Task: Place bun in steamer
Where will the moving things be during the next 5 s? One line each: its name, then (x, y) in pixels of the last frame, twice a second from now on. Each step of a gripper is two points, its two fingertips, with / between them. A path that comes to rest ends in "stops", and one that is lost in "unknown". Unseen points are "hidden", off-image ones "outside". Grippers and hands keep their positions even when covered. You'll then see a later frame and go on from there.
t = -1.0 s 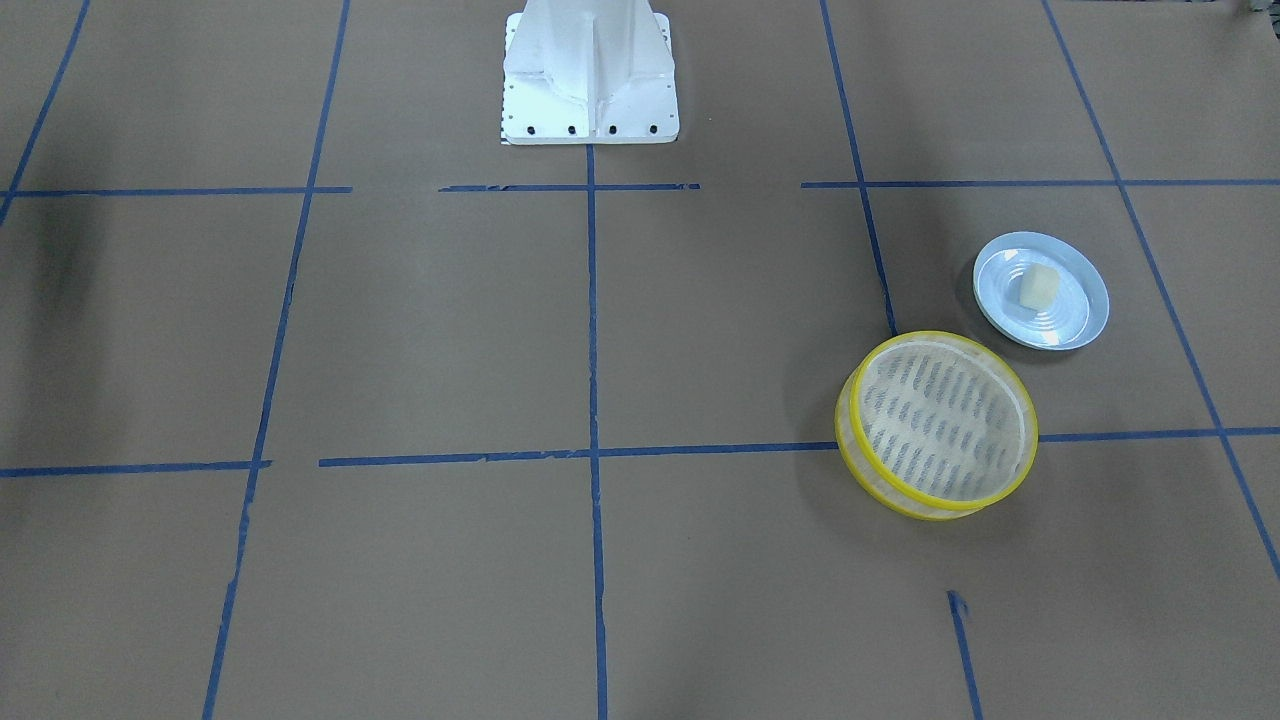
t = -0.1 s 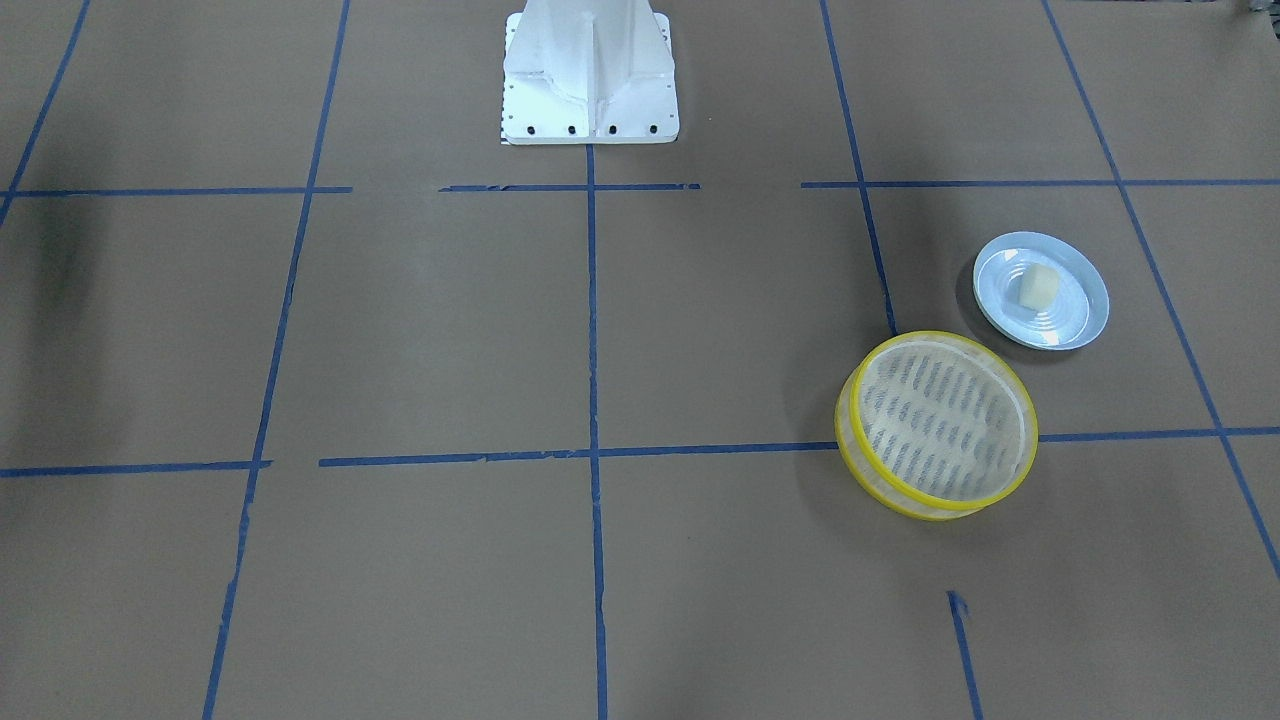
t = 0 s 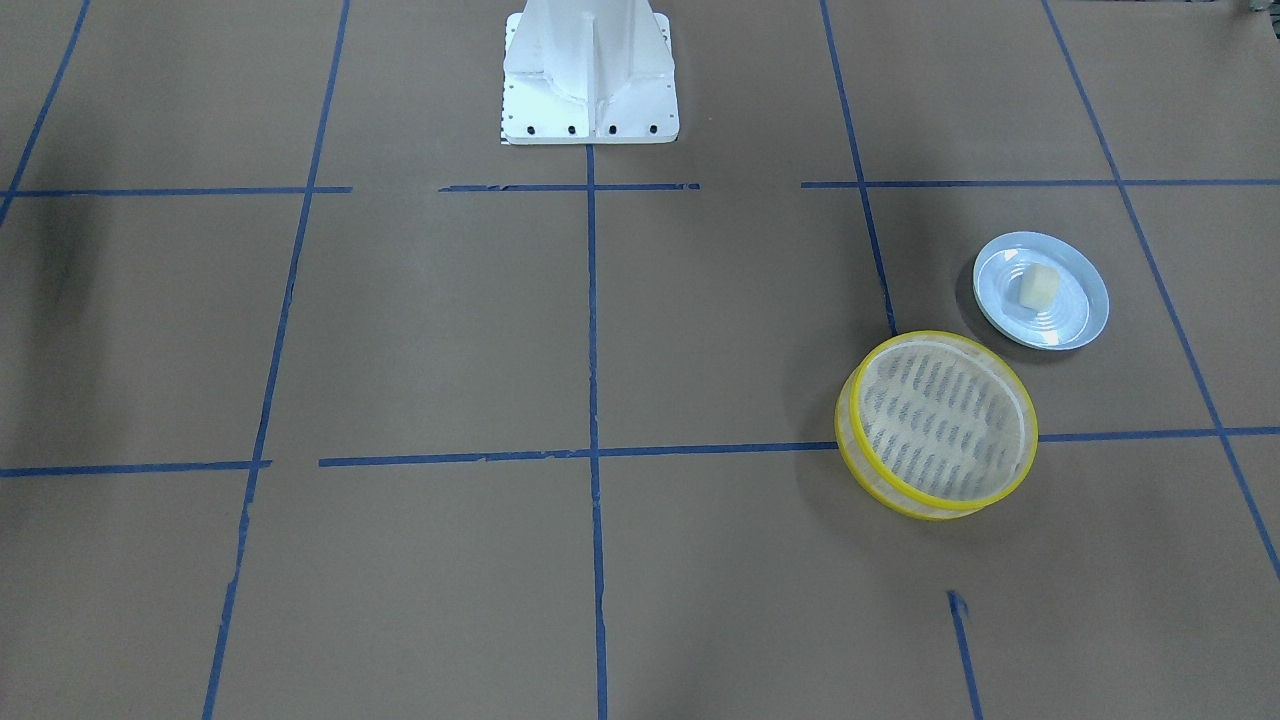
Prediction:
robot's left gripper: outside outside/(1221, 260) (1194, 244)/(1125, 240) (1106, 250)/(1044, 251) (1075, 281)/(1016, 283) (1069, 282)/(1009, 283) (1061, 276)/(1001, 277) (1062, 277)/(1007, 278) (1051, 280)/(1013, 281) (1043, 281)/(1019, 281) (1042, 278)/(1026, 278)

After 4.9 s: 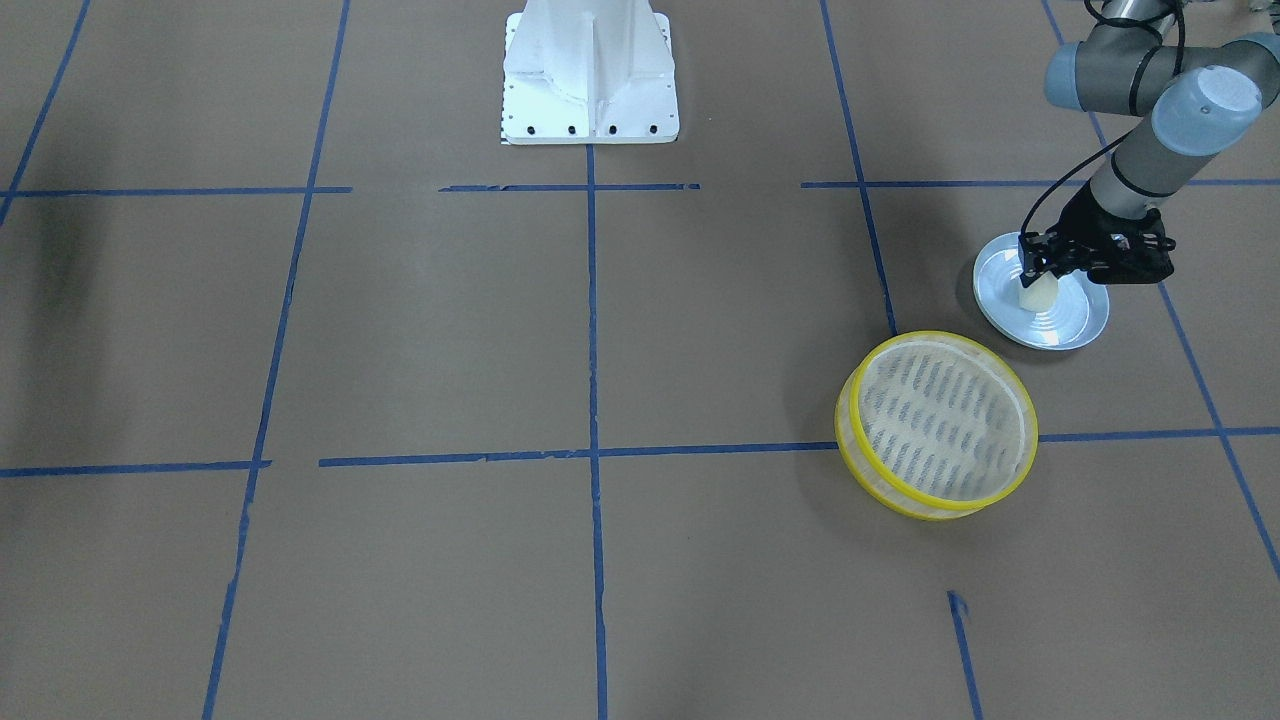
white bun: (1038, 290) (1058, 272) (1068, 307) (1075, 346) (999, 377) (932, 404) stops
robot's left gripper: (1042, 280)/(1024, 281) (1055, 261)/(1042, 261) (1115, 272)/(1103, 272) (1078, 329)/(1063, 330) (961, 379)/(947, 379) (938, 389)/(925, 389) (953, 394)/(908, 394) (984, 378)/(909, 374) (1197, 358)/(1103, 352) outside outside

